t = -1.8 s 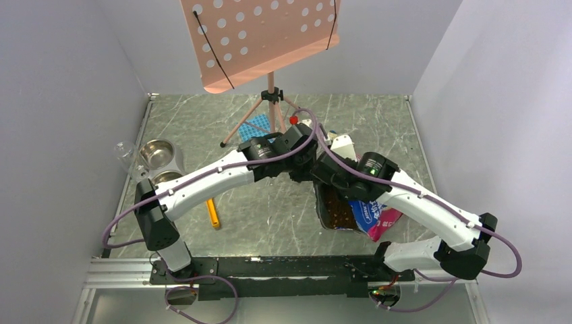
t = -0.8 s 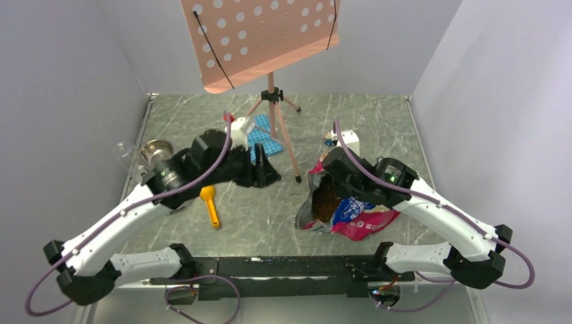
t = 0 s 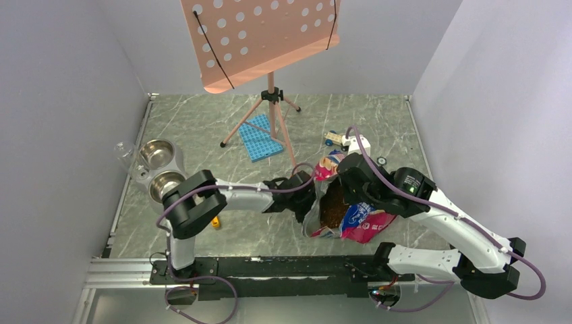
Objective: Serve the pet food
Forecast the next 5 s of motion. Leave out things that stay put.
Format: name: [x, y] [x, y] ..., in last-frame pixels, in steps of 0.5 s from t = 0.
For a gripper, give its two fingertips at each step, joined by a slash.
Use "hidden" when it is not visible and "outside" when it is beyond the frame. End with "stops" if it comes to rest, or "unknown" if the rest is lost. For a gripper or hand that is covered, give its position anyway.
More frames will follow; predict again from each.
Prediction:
yellow plastic scoop: [208, 196] [208, 196] [212, 195] [216, 194] [221, 192] [269, 193] [272, 192] [268, 197] [266, 201] [282, 194] [275, 193]
robot's left gripper: [322, 225]/[327, 222] [321, 185]/[331, 180] [223, 210]/[238, 206] [211, 212]/[219, 208] [224, 208]/[224, 208] [267, 210]/[267, 210] [269, 208]/[271, 206] [252, 207]/[265, 204] [264, 215]/[274, 213] [268, 206]/[272, 206] [261, 206]/[274, 207]
robot's right gripper: [344, 190]/[344, 189] [355, 175]/[355, 175] [348, 179]/[349, 179] stops

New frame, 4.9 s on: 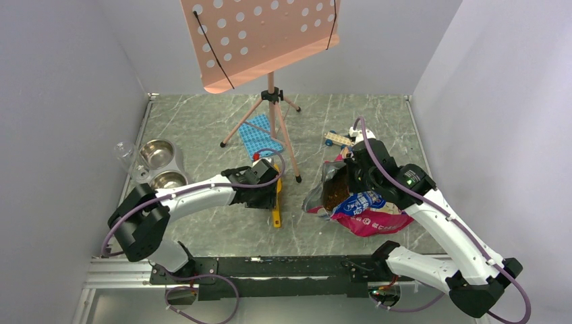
robot's left gripper: [260, 206]/[274, 207] [264, 205]/[276, 206] [263, 206]/[277, 206] [257, 212]/[271, 210] [273, 203]/[276, 203] [257, 199]/[261, 200] [249, 203]/[261, 207] [253, 198]/[270, 202] [255, 202]/[265, 204] [268, 199]/[273, 200] [260, 202]/[272, 205]

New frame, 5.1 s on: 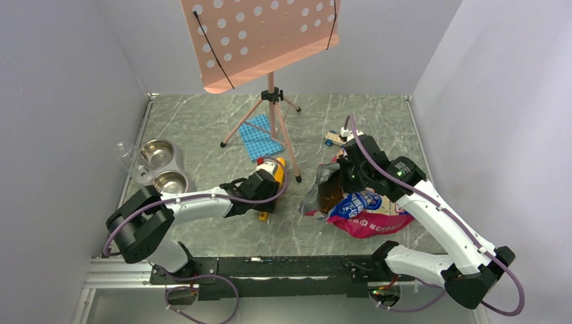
yellow plastic scoop: [273, 185] [273, 186] [279, 187] [285, 189] [286, 188] [287, 188] [284, 194] [284, 198] [309, 205] [321, 209] [333, 210]
robot's left gripper: [261, 201]/[275, 204] [262, 203]/[276, 207] [272, 202]/[279, 203] [278, 203]/[284, 205] [273, 201]/[283, 204] [284, 197]/[290, 199] [281, 205]/[287, 207] [268, 205]/[273, 205] [298, 214]/[302, 212] [309, 218]/[314, 214] [332, 211]/[337, 208]

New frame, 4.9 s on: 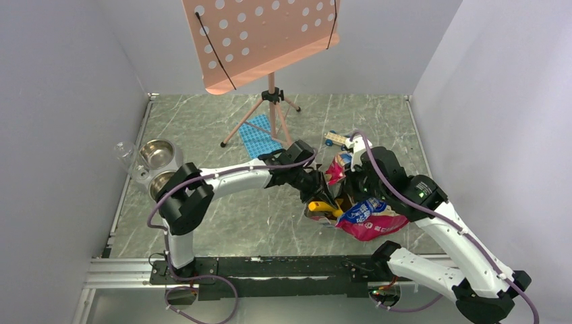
yellow plastic scoop: [333, 211] [335, 204] [334, 196] [331, 192] [324, 198] [309, 195] [276, 173] [226, 157] [191, 159] [175, 167] [167, 172]
robot's left gripper: [331, 212]/[336, 208] [332, 205]/[335, 203] [322, 204]/[324, 202] [320, 200]/[321, 199] [312, 207]/[314, 205] [299, 207]/[300, 206] [272, 186]/[272, 185] [223, 166]/[224, 163] [194, 174]/[194, 171] [180, 176]/[179, 172] [171, 177]/[169, 172]
robot's right gripper: [345, 188]/[345, 188] [355, 182]/[355, 182] [361, 177]/[362, 177] [361, 177]/[361, 177] [361, 176]/[361, 176] [365, 174]/[365, 174] [369, 170]/[369, 170] [369, 170]/[369, 170] [367, 172]/[367, 172] stops

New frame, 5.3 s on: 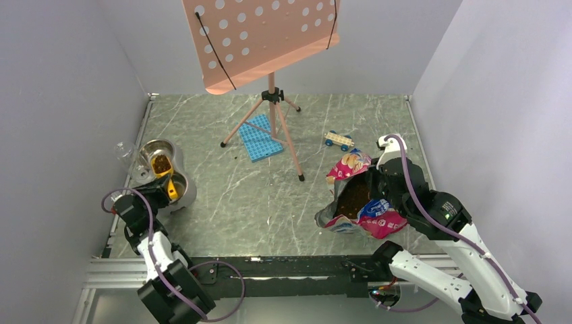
yellow plastic scoop: [165, 173] [161, 168] [160, 165] [160, 163] [159, 162] [159, 162] [162, 168] [198, 181] [270, 196] [317, 201] [328, 196]
robot's left gripper: [171, 179]/[169, 174] [167, 173]/[164, 168] [165, 168]/[163, 163] [164, 165]/[161, 160] [162, 163]/[159, 158] [159, 161]/[156, 155] [160, 161]/[157, 155] [201, 186]/[202, 180] [259, 204]/[264, 204] [320, 202]/[325, 204] [323, 200]/[330, 201]

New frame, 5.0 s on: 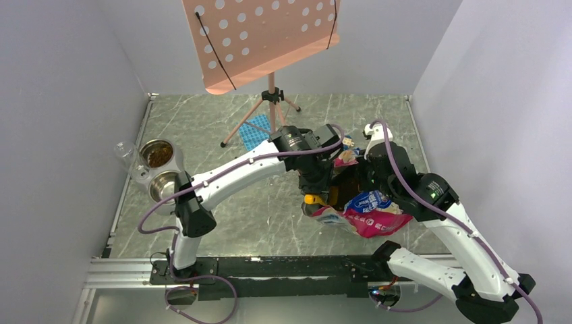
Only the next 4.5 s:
yellow plastic scoop: [329, 196] [332, 201] [342, 206] [335, 208] [329, 210] [325, 204] [324, 204] [328, 194] [321, 198] [305, 185]
robot's left gripper: [319, 201]/[326, 202] [321, 210]/[328, 209] [343, 214]/[346, 213] [331, 215]/[333, 214] [318, 215]/[323, 212] [316, 208]/[320, 205] [313, 211]/[316, 208] [316, 202]/[318, 201] [308, 206]/[310, 204] [295, 198]/[295, 195]
robot's right gripper: [356, 173]/[356, 173] [350, 177]/[350, 177] [355, 183]/[355, 183] [363, 183]/[363, 183] [361, 180]/[361, 180] [359, 177]/[359, 177] [360, 177]/[360, 177] [359, 178]/[359, 178] [361, 176]/[361, 176] [365, 174]/[365, 174]

